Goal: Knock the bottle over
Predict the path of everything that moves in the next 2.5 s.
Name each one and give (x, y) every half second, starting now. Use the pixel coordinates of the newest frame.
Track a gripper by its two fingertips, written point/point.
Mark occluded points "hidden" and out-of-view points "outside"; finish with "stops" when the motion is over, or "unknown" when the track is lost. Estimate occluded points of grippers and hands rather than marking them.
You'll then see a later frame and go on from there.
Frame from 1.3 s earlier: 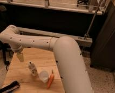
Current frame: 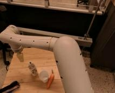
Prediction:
small white bottle: (33, 69) (33, 69) (33, 69) (33, 69) (39, 68) (49, 65)
robot's right gripper: (22, 50)/(23, 62) (22, 50)/(23, 62) (19, 52)/(20, 64) (21, 64)/(21, 72) (30, 69)/(30, 71) (44, 65)/(44, 66)

